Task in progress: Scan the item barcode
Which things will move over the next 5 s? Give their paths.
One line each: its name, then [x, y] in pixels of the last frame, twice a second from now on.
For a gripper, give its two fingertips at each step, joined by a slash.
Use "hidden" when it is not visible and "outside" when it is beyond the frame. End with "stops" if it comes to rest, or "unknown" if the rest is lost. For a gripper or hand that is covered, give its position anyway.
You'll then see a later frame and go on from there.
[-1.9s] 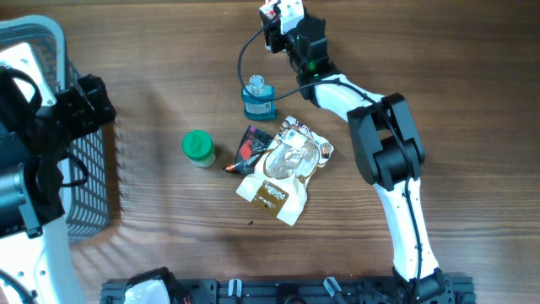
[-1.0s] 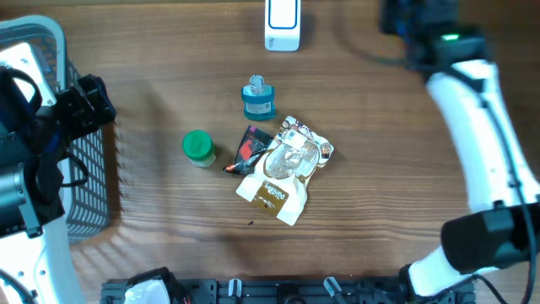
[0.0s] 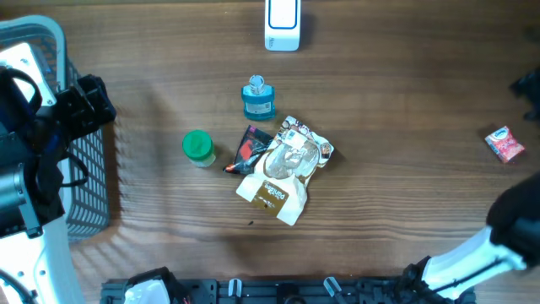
blue mouthwash bottle: [258, 99] [258, 99] [258, 99] [258, 99] [258, 99] [259, 99] [260, 100] [261, 101] [260, 101] [258, 88] [256, 72]
robot's right gripper: [524, 87]/outside [287, 55]/[333, 52] [247, 58]/[292, 54] [229, 81]/[272, 81] [238, 88]/[279, 90] [239, 93]/[276, 95] [244, 95]/[274, 96] [242, 101]/[276, 101] [246, 100]/[276, 100] [252, 83]/[277, 95] [261, 54]/[275, 77]

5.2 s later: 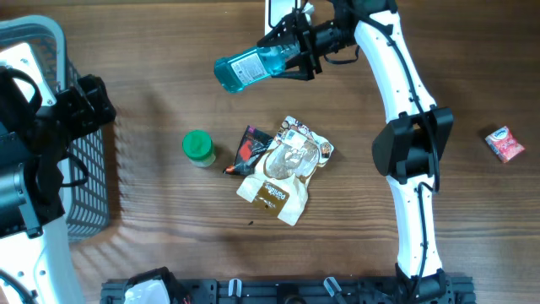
blue mouthwash bottle: [255, 66] [251, 51] [250, 35] hidden hidden [265, 7] [266, 12] [267, 19] [283, 23] [385, 36] [491, 75]
robot's right gripper: [259, 47]/[271, 73] [256, 36]/[268, 55] [254, 23]/[266, 43] [253, 15]/[266, 19] outside [271, 11]/outside [274, 16]/[283, 0] [273, 20]/[278, 5] [273, 6]/outside [382, 23]/[417, 18] [512, 48]/outside

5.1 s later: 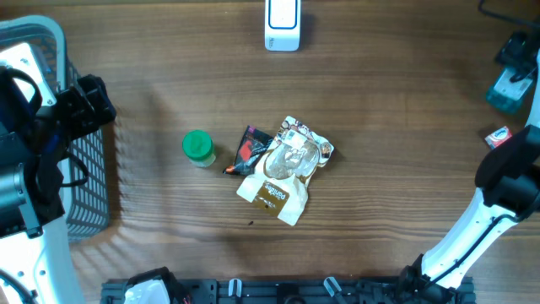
blue mouthwash bottle: [512, 83] [489, 108] hidden hidden [480, 105] stops
white and brown food pouch: [285, 170] [285, 170] [285, 170] [285, 170] [285, 170] [285, 170] [285, 170] [285, 170] [286, 167] [288, 161] [290, 155]
robot's left gripper: [45, 103]/[101, 83] [45, 103]/[101, 83] [45, 103]/[101, 83] [45, 103]/[101, 83] [101, 105]/[145, 90] [199, 117]/[203, 116] [249, 164]/[249, 164] [259, 180]/[259, 180] [258, 187]/[258, 187] [271, 186]/[271, 186] [271, 189]/[271, 189]
robot's right gripper: [509, 60]/outside [491, 83]/[522, 99] [432, 36]/[476, 54] [329, 130]/[360, 142] [331, 147]/[332, 147] [315, 142]/[316, 142] [321, 151]/[321, 151] [324, 149]/[324, 149] [324, 149]/[324, 149] [324, 148]/[325, 148] [312, 128]/[312, 128]

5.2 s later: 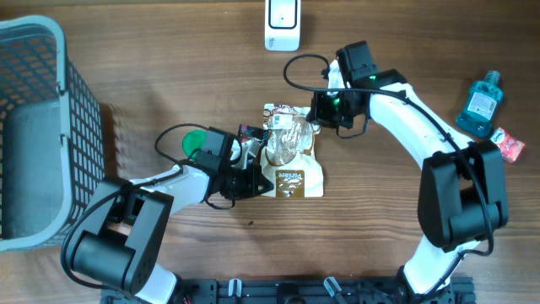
robot's left gripper: [271, 190]/[271, 190] [271, 192]/[271, 192] [269, 198]/[269, 198] [269, 199]/[269, 199] stops
robot's right gripper: [308, 118]/[308, 118] [312, 122]/[312, 122] [314, 117]/[314, 117] [333, 116]/[334, 116] [328, 121]/[328, 121] [308, 144]/[308, 144] [307, 156]/[307, 156] [313, 119]/[349, 126] [302, 152]/[323, 158] [298, 164]/[305, 172] [290, 168]/[296, 173]

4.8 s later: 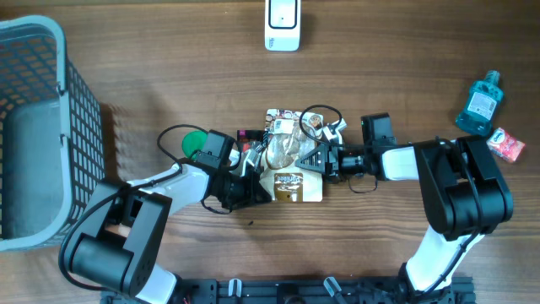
white and brown food pouch: [292, 156] [294, 153] [303, 144] [319, 127] [342, 121] [342, 120] [342, 116] [348, 37] [340, 12] [318, 13] [304, 21]
robot's left gripper: [269, 202]/[269, 202] [268, 204]/[268, 204] [265, 206]/[286, 198] [265, 206]/[290, 195] [221, 148]/[260, 145] [192, 136]/[235, 132] [177, 133]/[221, 127] stops
robot's right gripper: [297, 165]/[304, 172] [292, 170]/[295, 172] [306, 161]/[309, 163] [336, 140]/[339, 141] [343, 138]/[348, 140] [348, 163]/[352, 162] [351, 140]/[354, 137] [338, 64]/[345, 63] [338, 13]/[347, 8] [319, 21]/[323, 14] [317, 29]/[319, 22]

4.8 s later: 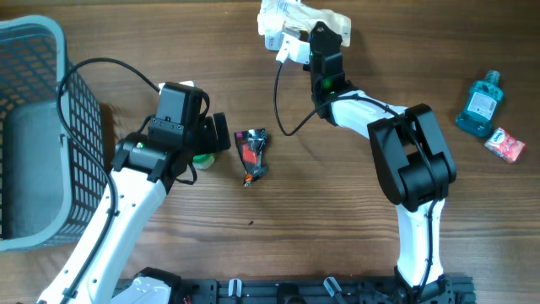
white and brown food pouch: [304, 22] [326, 20] [381, 16] hidden [532, 162] stops
black and red packet: [251, 155] [251, 155] [251, 155] [251, 155] [251, 155] [251, 155] [251, 155] [251, 155] [250, 155] [250, 155] [267, 110]
robot's left gripper: [177, 133]/[221, 127] [177, 133]/[221, 127] [177, 133]/[221, 127] [178, 129]/[222, 122] [178, 126]/[222, 119] [157, 138]/[205, 130] [114, 156]/[158, 134] [121, 157]/[164, 137] stops
robot's right gripper: [318, 30]/[320, 23] [308, 35]/[309, 29] [344, 4]/outside outside [500, 129]/[529, 163] [314, 104]/[356, 107] [260, 144]/[279, 151] [247, 153]/[265, 158] [250, 157]/[255, 159] [251, 158]/[251, 158] [280, 110]/[280, 110]

